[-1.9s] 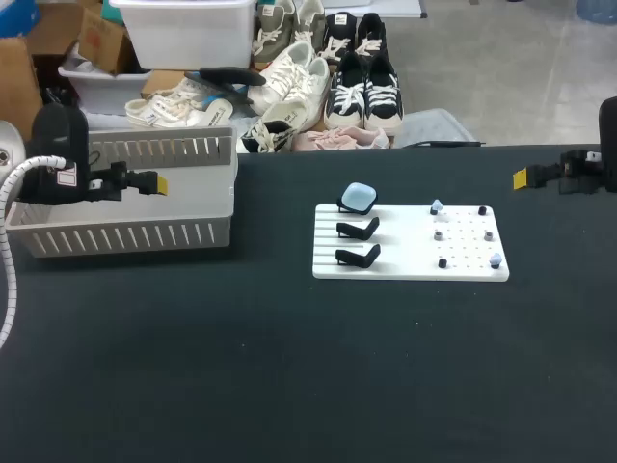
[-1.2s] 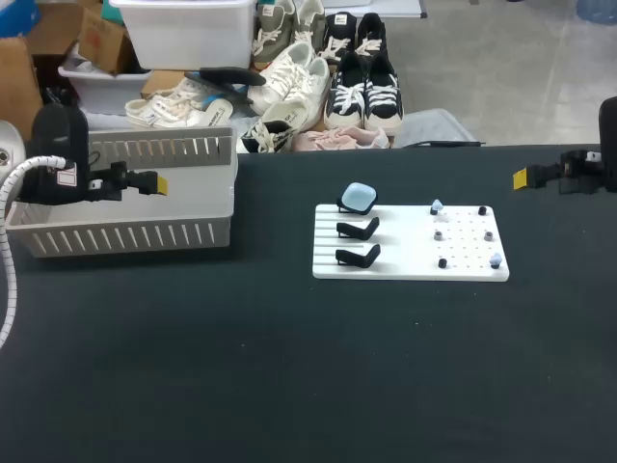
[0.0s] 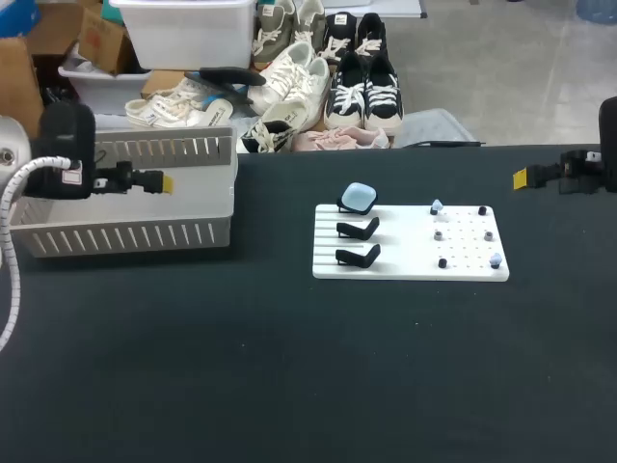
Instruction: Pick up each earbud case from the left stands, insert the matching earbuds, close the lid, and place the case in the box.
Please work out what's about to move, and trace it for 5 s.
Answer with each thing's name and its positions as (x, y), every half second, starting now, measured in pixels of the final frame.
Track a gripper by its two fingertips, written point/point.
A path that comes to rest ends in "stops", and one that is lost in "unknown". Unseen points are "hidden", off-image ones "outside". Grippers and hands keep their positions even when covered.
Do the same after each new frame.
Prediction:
robot's left gripper: (126, 186)/(170, 187) (169, 158)/(201, 179) (211, 134)/(230, 169) (252, 134)/(263, 171) (290, 139)/(295, 175) (311, 149)/(314, 182) (324, 163)/(327, 196) (333, 169)/(336, 203) (341, 172)/(344, 206) (347, 178)/(350, 212) (351, 180)/(354, 212)

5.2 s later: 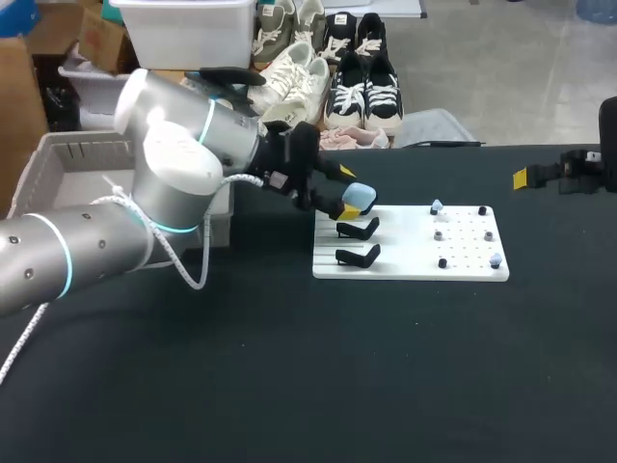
light blue earbud case: (359, 197) (359, 197) (359, 197) (359, 197) (359, 197) (359, 197) (359, 197) (359, 196) (361, 192) (365, 183) (369, 173)
robot's left gripper: (352, 181)/(357, 213) (354, 183)/(359, 214) (354, 187)/(357, 211) (354, 191)/(357, 208) (356, 193)/(358, 208) (356, 195)/(358, 207) (356, 196)/(358, 208) (356, 197)/(357, 206) (356, 197)/(357, 207) (355, 182)/(356, 192) (363, 178)/(364, 187)

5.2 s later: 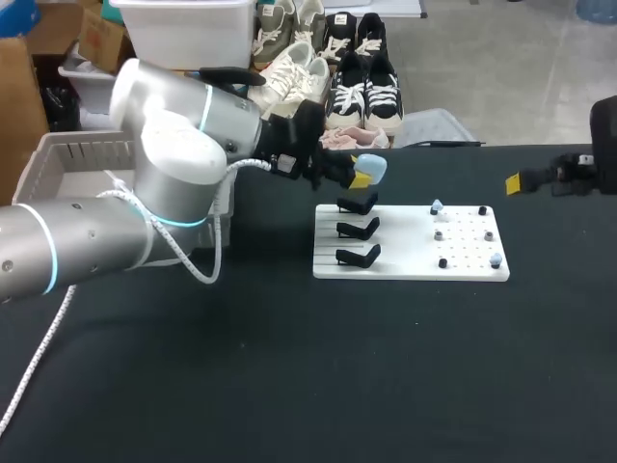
light blue earbud case: (370, 170) (388, 173) (405, 176) (410, 178) (408, 179) (405, 181) (403, 184) (399, 191) (396, 197) (394, 202) (390, 206)
robot's left gripper: (366, 171)/(369, 180) (385, 173)/(388, 183) (401, 176)/(403, 187) (408, 178)/(409, 188) (408, 179)/(409, 190) (408, 183)/(408, 194) (399, 186)/(399, 198) (400, 193)/(402, 206) (394, 200)/(396, 213) (393, 206)/(395, 218) (389, 211)/(391, 224)
robot's right gripper: (510, 188)/(551, 190) (465, 191)/(506, 189) (435, 188)/(473, 184) (424, 183)/(459, 180) (422, 180)/(456, 177) (426, 163)/(460, 159) (463, 164)/(500, 157) (480, 181)/(518, 172) (476, 188)/(516, 179) (477, 191)/(517, 181) (474, 193)/(514, 183)

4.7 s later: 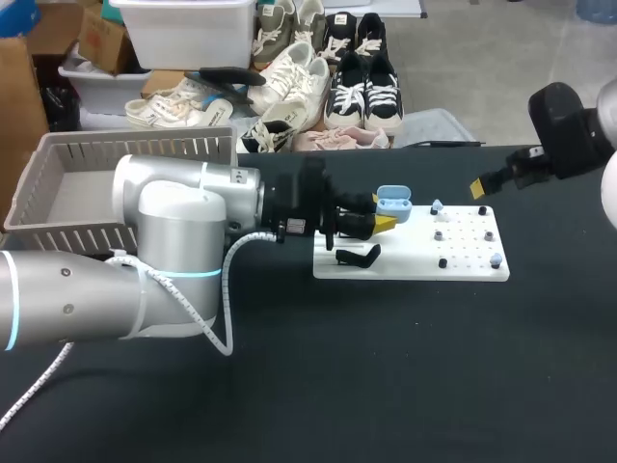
robot's right gripper: (476, 192)/(516, 182) (474, 192)/(514, 182) (476, 194)/(516, 183) (489, 213)/(529, 195) (496, 240)/(537, 216) (496, 258)/(543, 236) (492, 268)/(543, 247) (481, 271)/(534, 252) (475, 272)/(531, 255) (483, 270)/(527, 259) (484, 268)/(521, 260)

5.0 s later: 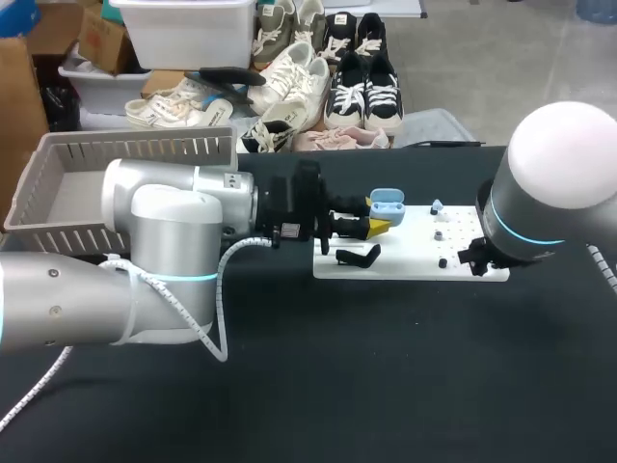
robot's right gripper: (484, 268)/(521, 260) (489, 266)/(518, 259) (487, 266)/(513, 260) (490, 266)/(512, 260) (492, 263)/(509, 259) (491, 265)/(508, 260) (492, 264)/(507, 260) (493, 262)/(504, 260) (494, 261)/(503, 259) (509, 244)/(518, 241) (521, 239)/(530, 236)

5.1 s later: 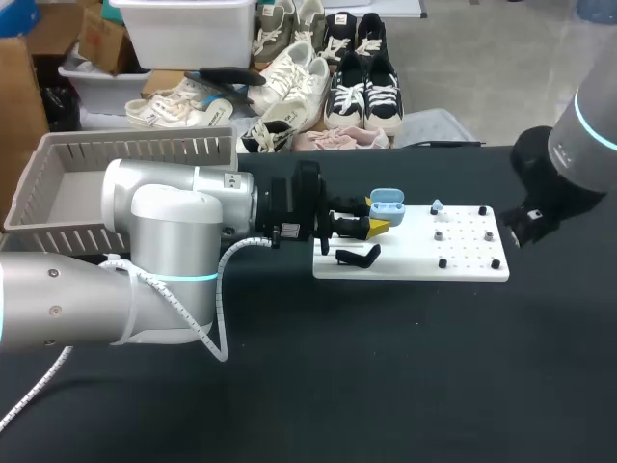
light blue earbud: hidden (507, 231) (503, 217) (468, 195) (423, 182) (398, 186) (393, 197) stops
robot's right gripper: (521, 239)/(530, 236) (517, 235)/(526, 233) (503, 217)/(513, 219) (465, 192)/(476, 196) (419, 182)/(429, 186) (396, 186)/(406, 189) (392, 196)/(401, 198) stops

